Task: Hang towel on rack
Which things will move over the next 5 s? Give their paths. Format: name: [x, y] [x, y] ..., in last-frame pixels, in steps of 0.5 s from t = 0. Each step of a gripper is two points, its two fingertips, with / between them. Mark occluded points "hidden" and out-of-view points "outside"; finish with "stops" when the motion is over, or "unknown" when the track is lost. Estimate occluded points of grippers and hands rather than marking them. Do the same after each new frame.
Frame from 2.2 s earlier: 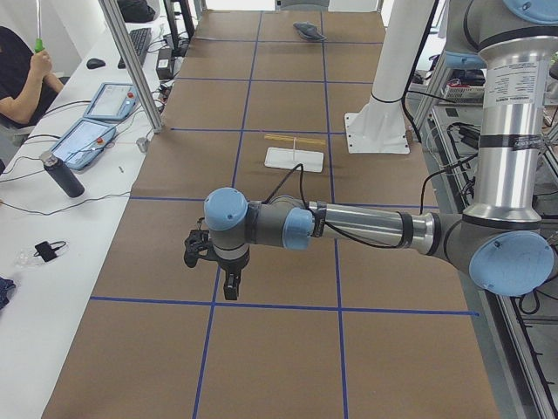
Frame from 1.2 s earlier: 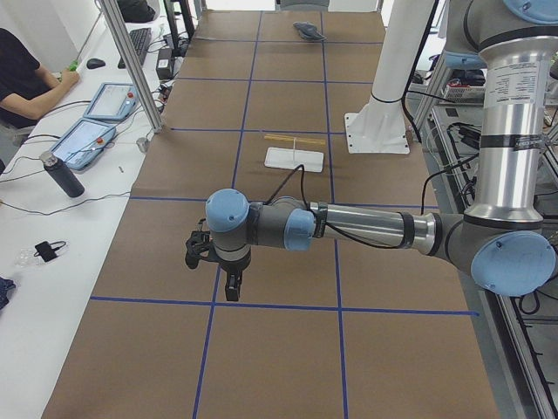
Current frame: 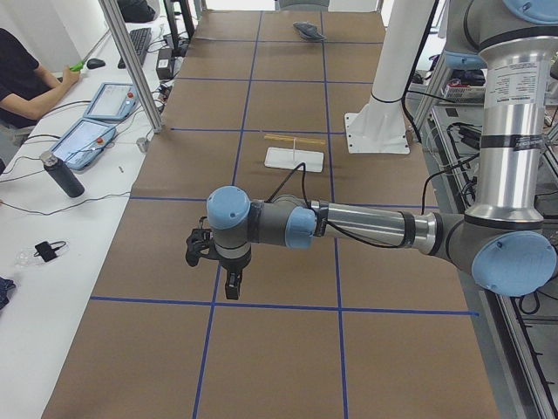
grey and blue towel: [309, 31] [309, 31] [309, 31] [309, 31] [309, 31] [309, 31] [309, 31] [306, 31] [290, 27] [265, 20] [243, 17]
robot's left gripper: [235, 293]/[241, 263] [237, 296]/[242, 265] [236, 297]/[241, 266] [236, 297]/[241, 266] [236, 298]/[241, 267] [233, 299]/[240, 269] [232, 299]/[238, 268] [232, 300]/[238, 269] [231, 300]/[238, 269] [216, 284]/[224, 254] [196, 223]/[199, 197]
robot's right gripper: [279, 4]/outside [282, 5]/outside [291, 10]/[292, 3] [294, 17]/[295, 10] [298, 24]/[299, 17] [302, 31]/[302, 23] [304, 32]/[303, 25] [302, 32]/[302, 31] [289, 22]/[289, 22] [263, 5]/[263, 5] outside

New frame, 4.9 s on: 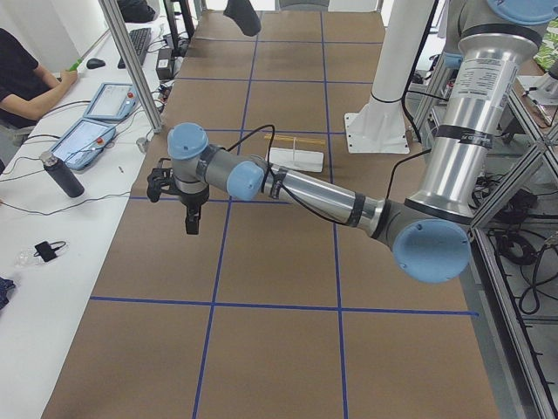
grey and blue towel: [242, 15] [248, 33] [253, 51] [261, 61] [267, 69] [268, 74] [269, 79] [274, 88] [282, 99] [290, 123] [286, 130]
robot's left gripper: [196, 232]/[200, 206] [206, 162]/[206, 139] [224, 112]/[218, 90] [250, 93]/[240, 72] [262, 79]/[250, 60] [263, 75]/[252, 58] [259, 65]/[259, 64] [263, 61]/[263, 60] [276, 74]/[276, 73] [287, 97]/[286, 97] [283, 122]/[283, 122]
robot's right gripper: outside [238, 16]/[238, 16] [250, 37]/[250, 37] [266, 54]/[266, 54] [271, 60]/[271, 60] [273, 62]/[273, 62] [275, 63]/[275, 63] [279, 61]/[275, 58] [275, 45]/[271, 39] [270, 33]/[266, 24] [266, 30]/[262, 21]

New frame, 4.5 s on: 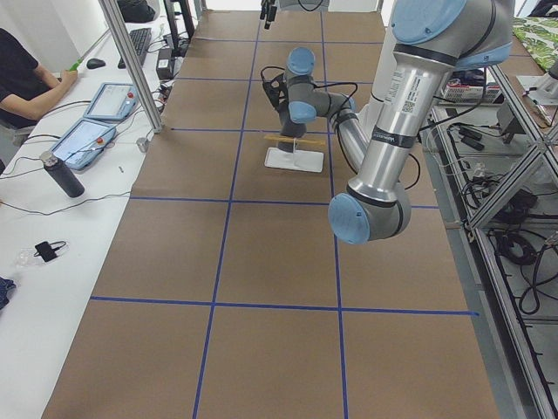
grey and blue towel: [290, 125] [286, 130] [281, 136] [276, 141] [276, 145] stops
robot's left gripper: [287, 99]/[287, 99] [282, 123]/[282, 123] [276, 139]/[276, 139] [272, 149]/[272, 149] [271, 156]/[270, 152] [266, 162]/[259, 142] [239, 193]/[239, 169] [235, 266]/[240, 237] [244, 305]/[248, 273] [246, 318]/[247, 285] [261, 319]/[259, 286]
robot's right gripper: [270, 32]/[265, 23] [266, 30]/[262, 21] [264, 27]/[261, 19] [264, 26]/[260, 18] [263, 25]/[260, 18] [260, 21]/[257, 14] [260, 14]/[256, 6] [270, 9]/[269, 2] [272, 11]/[271, 3] [273, 8]/[274, 1] [282, 11]/[283, 4]

